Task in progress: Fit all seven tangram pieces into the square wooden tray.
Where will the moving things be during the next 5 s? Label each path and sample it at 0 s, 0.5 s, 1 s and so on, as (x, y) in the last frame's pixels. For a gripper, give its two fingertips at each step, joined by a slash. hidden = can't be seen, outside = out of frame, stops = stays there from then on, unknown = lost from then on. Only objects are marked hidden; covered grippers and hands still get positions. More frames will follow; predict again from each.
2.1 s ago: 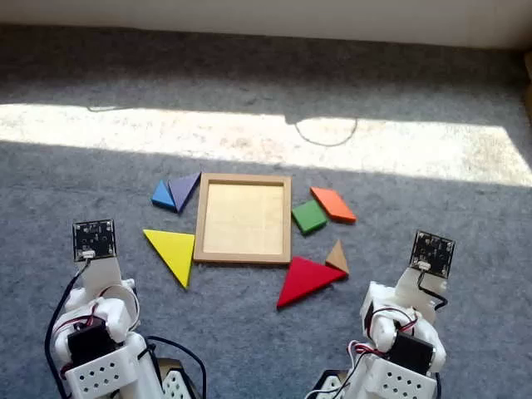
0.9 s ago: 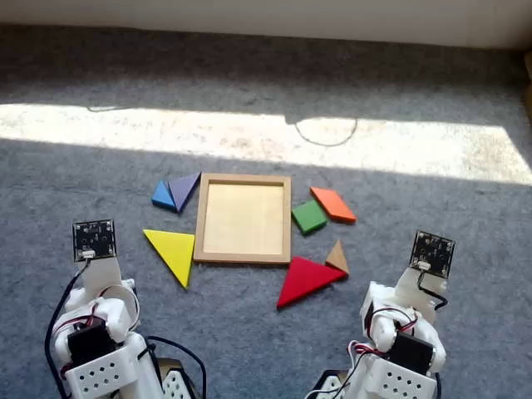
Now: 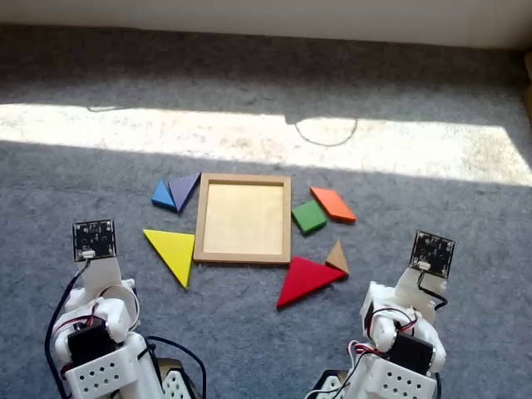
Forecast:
large red triangle: (306, 278) (306, 278) (306, 278) (306, 278) (306, 278) (304, 278) (304, 278) (308, 279) (318, 279) (323, 278) (324, 278)
right gripper: (391, 294)/(399, 297) (394, 259)/(402, 257) (383, 236)/(389, 235) (355, 237)/(365, 238) (312, 260)/(334, 265) (295, 260)/(332, 276) (292, 259)/(330, 278) (296, 264)/(331, 279) (303, 269)/(336, 277) (307, 263)/(343, 271) (306, 264)/(353, 282)

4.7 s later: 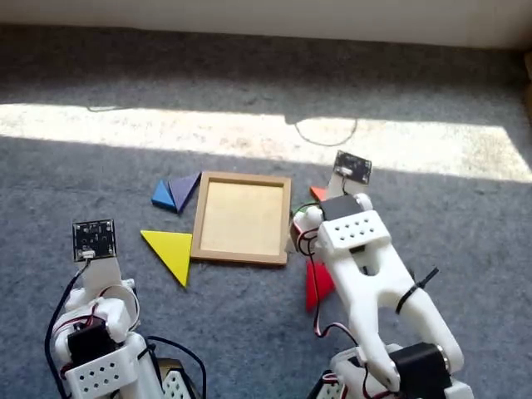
large red triangle: (323, 278) (324, 278) (324, 278) (327, 278) (327, 278) (327, 278) (326, 280) (325, 282) (322, 287) stops
right gripper: (308, 258)/(346, 268) (305, 268)/(357, 291) (306, 265)/(354, 293) (314, 259)/(345, 286) (315, 260)/(342, 283) (315, 260)/(340, 282) (315, 263)/(339, 282) (314, 266)/(339, 283) (312, 271)/(336, 284) (304, 273)/(335, 282) (296, 279)/(339, 287)

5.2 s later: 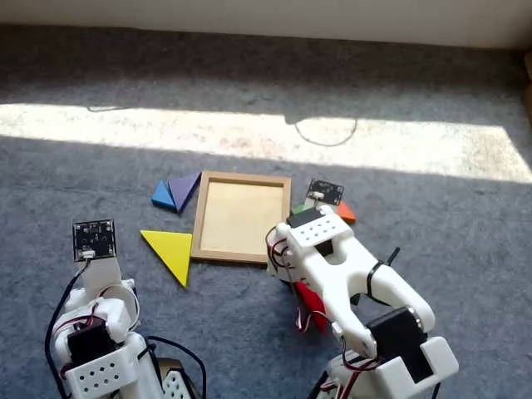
large red triangle: (319, 290) (319, 290) (321, 294) (321, 296) (321, 297) (322, 297) stops
right gripper: (293, 283)/(342, 291) (294, 283)/(339, 291) (298, 277)/(341, 284) (299, 278)/(341, 284) (296, 284)/(340, 290) (296, 288)/(338, 294) (297, 291)/(337, 296) (297, 291)/(337, 296) (299, 293)/(339, 297) (300, 295)/(342, 298) (301, 297)/(345, 300)

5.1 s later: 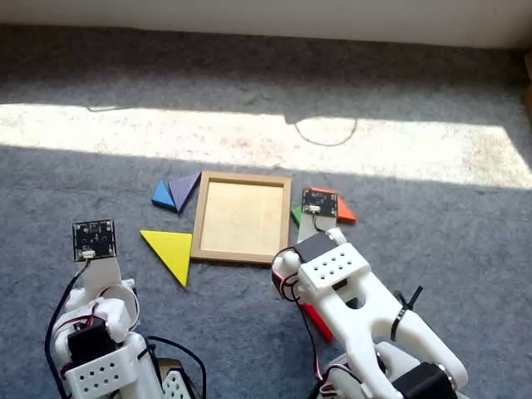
large red triangle: (322, 301) (322, 301) (321, 301) (321, 301) (318, 302) (313, 294) (313, 271) (313, 254) (315, 258) (316, 254) (315, 238)
right gripper: (301, 298)/(346, 300) (298, 308)/(342, 308) (296, 300)/(338, 301) (296, 300)/(334, 301) (299, 297)/(327, 298) (299, 288)/(324, 289) (299, 264)/(324, 265) (298, 249)/(323, 247) (302, 260)/(326, 256) (304, 261)/(328, 255) (305, 245)/(328, 239)

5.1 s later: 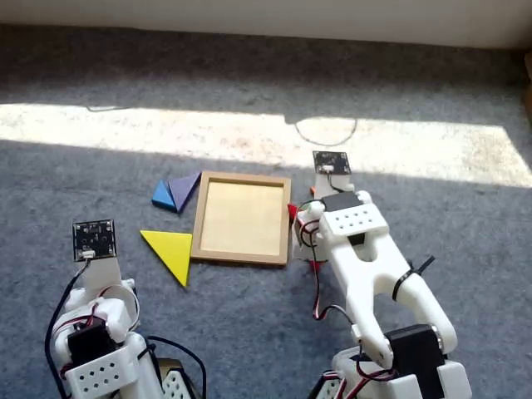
large red triangle: (315, 234) (313, 234) (308, 234) (308, 236) (307, 237) (306, 239) (306, 239) (304, 266) (303, 278) stops
right gripper: (305, 242)/(328, 236) (303, 242)/(326, 235) (298, 244)/(320, 233) (296, 245)/(319, 234) (295, 246)/(318, 235) (294, 248)/(317, 236) (296, 244)/(318, 232) (300, 240)/(320, 231) (300, 246)/(319, 242) (301, 257)/(323, 257) (302, 266)/(329, 271)

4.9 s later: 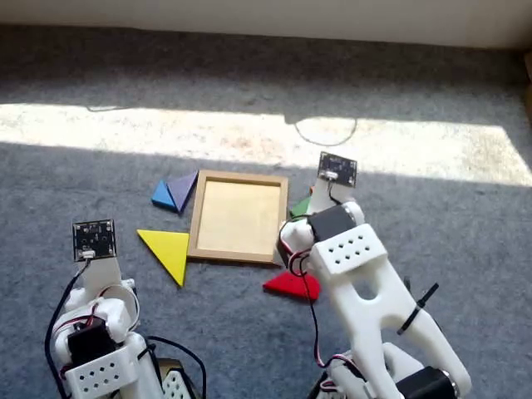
large red triangle: (303, 278) (303, 278) (302, 278) (300, 276) (299, 274) (298, 272) (298, 272) (292, 280) (258, 319) (254, 327) (254, 327)
right gripper: (305, 263)/(329, 268) (292, 277)/(328, 285) (288, 276)/(325, 286) (288, 273)/(322, 282) (288, 271)/(319, 278) (288, 269)/(316, 275) (285, 270)/(311, 276) (283, 272)/(306, 277) (288, 277)/(301, 278) (299, 285)/(309, 284) (316, 281)/(325, 281)

